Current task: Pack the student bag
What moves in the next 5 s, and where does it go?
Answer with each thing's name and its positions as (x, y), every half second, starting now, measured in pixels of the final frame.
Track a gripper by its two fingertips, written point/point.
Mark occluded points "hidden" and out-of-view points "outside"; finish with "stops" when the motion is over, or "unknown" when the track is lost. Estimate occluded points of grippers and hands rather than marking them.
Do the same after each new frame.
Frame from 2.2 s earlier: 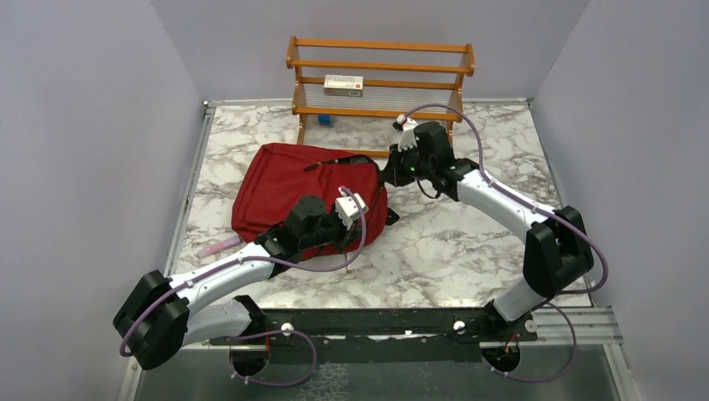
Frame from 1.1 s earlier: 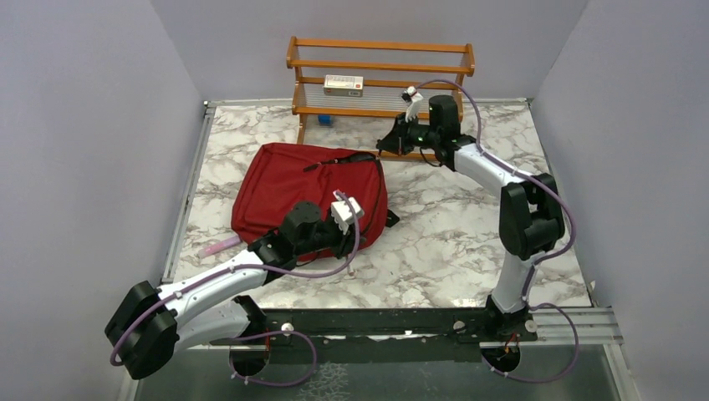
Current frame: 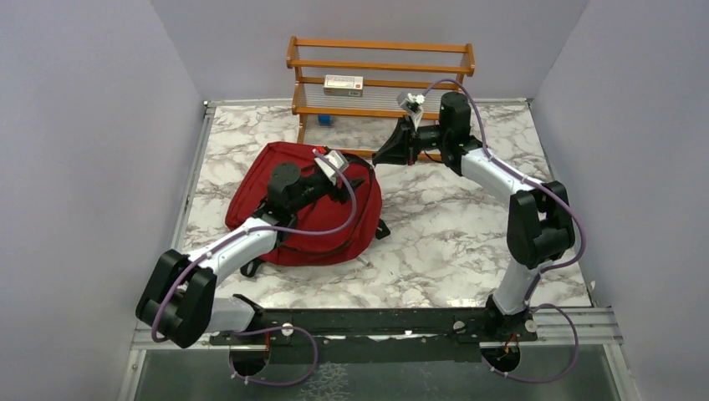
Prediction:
robot's left gripper: (352, 160)/(366, 178) (372, 156)/(380, 173) (381, 166)/(381, 166) (379, 161)/(379, 162) (373, 154)/(373, 154) (373, 153)/(373, 153) (361, 149)/(361, 149) (338, 136)/(338, 136) (330, 136)/(330, 136) (304, 124)/(319, 124) (294, 147)/(313, 142)
robot's right gripper: (373, 160)/(373, 159) (373, 161)/(373, 160) (373, 161)/(373, 160) (388, 160)/(395, 152) (374, 175)/(387, 173) (370, 178)/(374, 178) (376, 187)/(376, 187) (380, 187)/(380, 187) (381, 186)/(382, 186) (383, 189)/(383, 189) (387, 193)/(387, 193)

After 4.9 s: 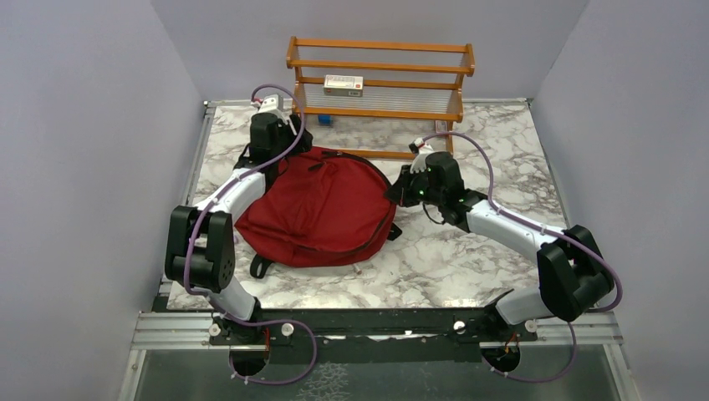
red backpack: (317, 207) (319, 210) (319, 210) (309, 197) (297, 182) (287, 168) (311, 162) (378, 167) (417, 166) (401, 166) (414, 178)
robot's left gripper: (293, 140)/(312, 136) (306, 164)/(321, 154) (299, 158)/(319, 157) (286, 132)/(309, 138) (251, 119)/(279, 121) (227, 126)/(258, 126) (222, 132)/(254, 131) (233, 131)/(264, 133) (249, 133)/(279, 138) (254, 134)/(283, 140) (258, 133)/(287, 140)
robot's right gripper: (386, 193)/(387, 193) (390, 203)/(390, 203) (390, 202)/(390, 202) (372, 159)/(372, 158) (325, 122)/(325, 122) (284, 96)/(285, 96) (291, 84)/(292, 84) (384, 61)/(384, 61) (415, 91)/(415, 91) (379, 113)/(379, 113) (396, 124)/(396, 124)

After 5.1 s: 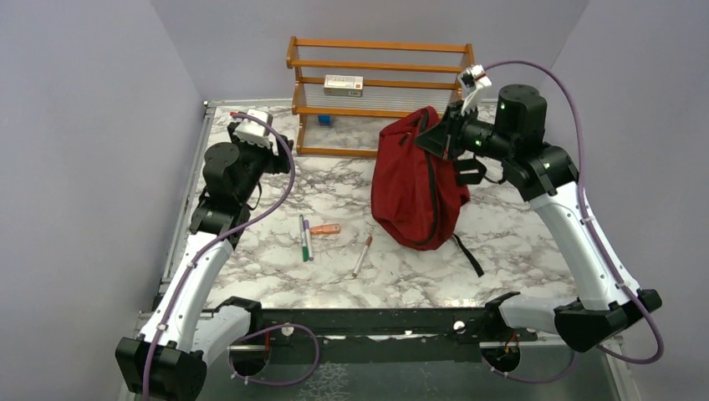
red backpack: (419, 181) (437, 202) (451, 207) (455, 207) (456, 207) (456, 206) (452, 202) (442, 196) stops
robot's left gripper: (266, 133)/(293, 141) (302, 138)/(324, 150) (353, 143)/(373, 155) (392, 140)/(410, 151) (398, 150)/(413, 161) (404, 162)/(407, 164) (394, 172)/(394, 172) (378, 188)/(378, 188) (369, 179)/(378, 183) (382, 135)/(397, 143) (406, 156)/(416, 165)
robot's right gripper: (415, 140)/(415, 139) (442, 182)/(461, 181) (479, 163)/(507, 170) (453, 201)/(477, 211) (446, 206)/(469, 217) (445, 207)/(463, 217) (443, 203)/(459, 212) (434, 182)/(450, 187) (441, 166)/(460, 169) (442, 171)/(460, 177) (442, 177)/(459, 183)

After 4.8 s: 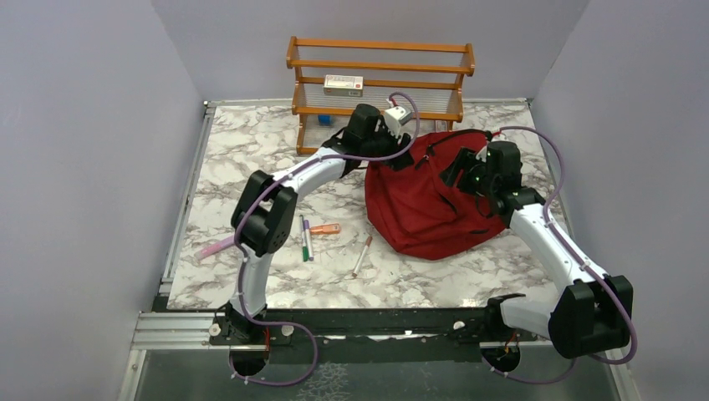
robot's left gripper: (403, 152)/(414, 162) (412, 157)/(420, 166) (418, 164)/(425, 171) (422, 169)/(422, 169) (422, 170)/(422, 170) (419, 167)/(419, 167) (420, 171)/(420, 171) (420, 173)/(420, 173) (422, 174)/(422, 174) (422, 173)/(422, 173) (428, 180)/(428, 180)
robot's right gripper: (442, 174)/(460, 180) (442, 177)/(459, 183) (442, 176)/(460, 182) (442, 176)/(460, 182) (439, 168)/(454, 174) (438, 167)/(454, 173) (428, 160)/(443, 167) (425, 157)/(437, 164) (426, 159)/(429, 161) (430, 158)/(430, 158) (434, 153)/(434, 153)

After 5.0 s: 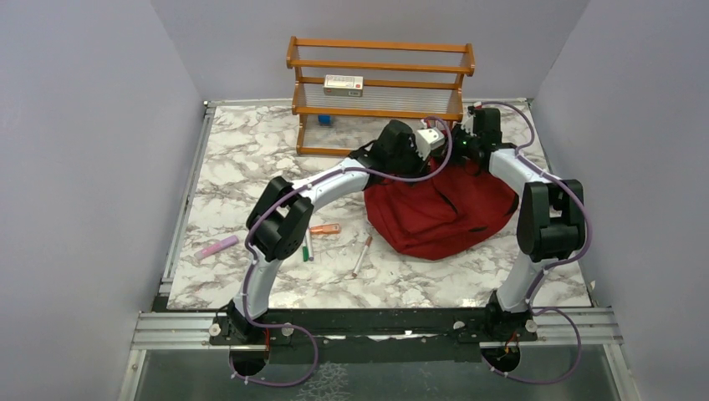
robot's left gripper: (428, 177)/(428, 177) (431, 201)/(431, 201) (402, 150)/(414, 165) (415, 144)/(428, 161) (421, 160)/(430, 171) (427, 168)/(428, 168) (427, 166)/(427, 166) (427, 164)/(429, 167) (428, 165)/(428, 165) (430, 156)/(430, 156) (426, 167)/(426, 167)

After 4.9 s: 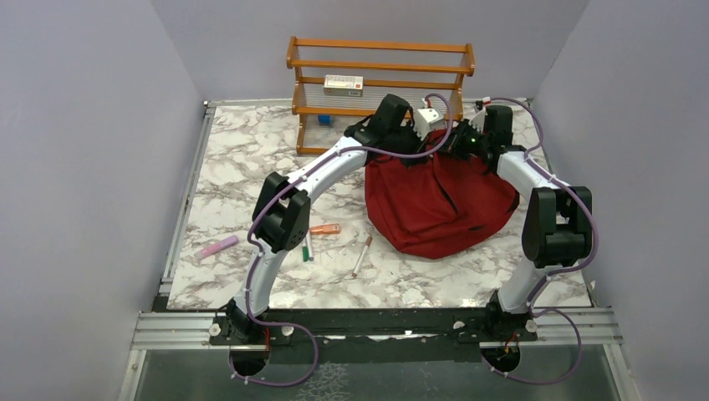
robot's left gripper: (427, 162)/(427, 162) (431, 195)/(431, 195) (443, 223)/(443, 223) (445, 233)/(445, 233) (410, 197)/(415, 205) (404, 202)/(411, 210) (401, 207)/(408, 215) (401, 207)/(408, 215) (398, 209)/(405, 217) (386, 205)/(395, 212) (360, 194)/(375, 198)
robot's right gripper: (435, 147)/(435, 147) (435, 148)/(435, 148) (436, 148)/(436, 148) (436, 149)/(438, 150) (451, 147)/(453, 148) (424, 173)/(426, 173) (429, 187)/(439, 188) (433, 188)/(448, 190) (430, 188)/(435, 189) (429, 184)/(429, 184) (435, 181)/(435, 181)

